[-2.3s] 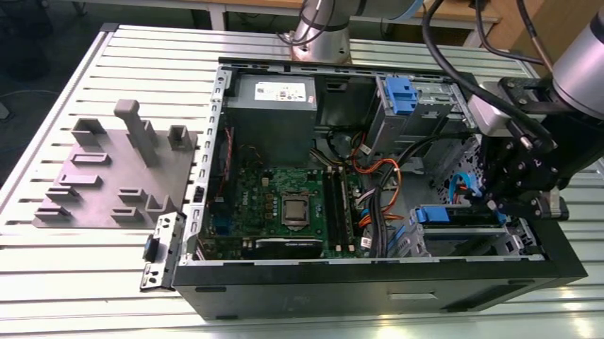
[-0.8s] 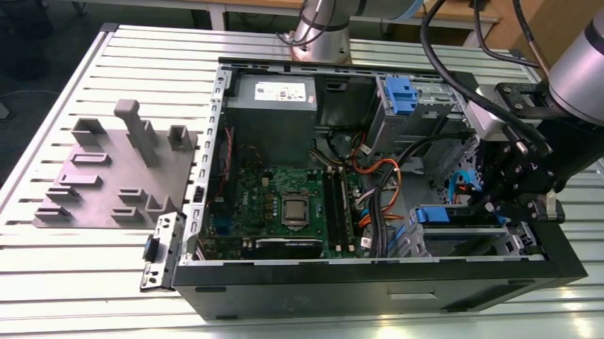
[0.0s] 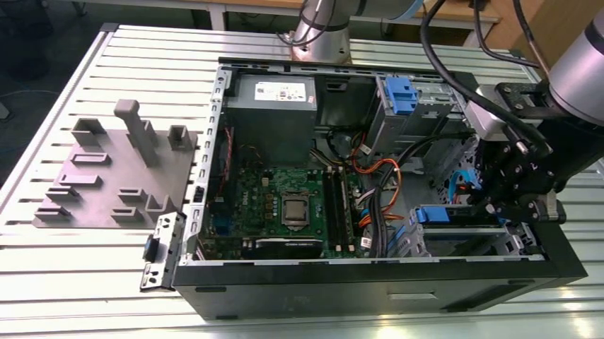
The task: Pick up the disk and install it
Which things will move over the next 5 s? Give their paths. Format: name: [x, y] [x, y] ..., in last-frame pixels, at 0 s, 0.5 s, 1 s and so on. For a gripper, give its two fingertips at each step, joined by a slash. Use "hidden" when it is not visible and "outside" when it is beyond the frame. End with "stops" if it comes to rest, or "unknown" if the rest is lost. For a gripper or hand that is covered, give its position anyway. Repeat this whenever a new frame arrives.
gripper: [479, 202]/[483, 212] [483, 198]/[488, 208] [486, 202]/[486, 203] [485, 202]/[486, 203] [485, 202]/[486, 203] [485, 202]/[486, 203] [488, 200]/[488, 200] [494, 194]/[494, 195] [498, 189]/[498, 190] [495, 188]/[496, 188] [495, 185]/[496, 185]

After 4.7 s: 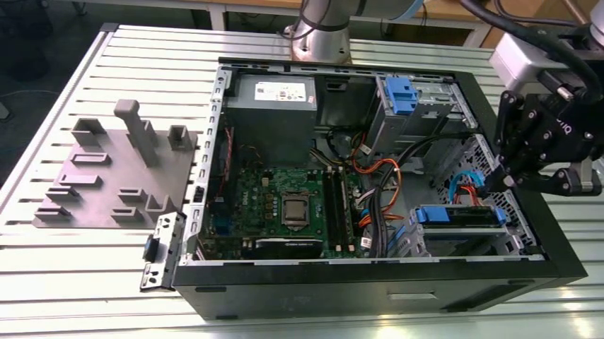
gripper: [496, 186]/[496, 186] [495, 185]/[495, 185] [492, 185]/[492, 186] [490, 186]/[490, 186] [490, 186]/[491, 187] [488, 185]/[491, 190] [486, 182]/[492, 193] [485, 183]/[491, 194] [483, 184]/[488, 196] [481, 186]/[486, 197] [482, 190]/[484, 195]

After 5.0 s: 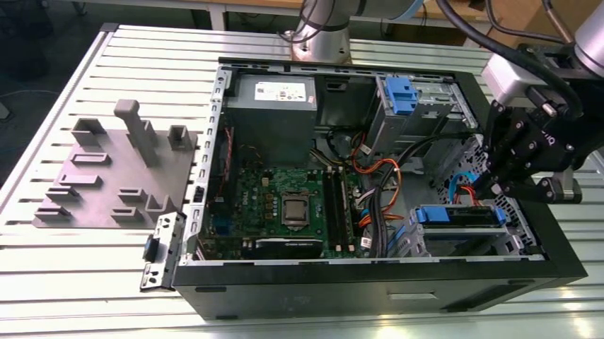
gripper: [482, 190]/[484, 195] [482, 190]/[484, 194] [474, 190]/[476, 195] [472, 191]/[474, 196] [469, 194]/[471, 199] [469, 197]/[471, 201] [468, 199]/[469, 204] [467, 202]/[469, 207] stops

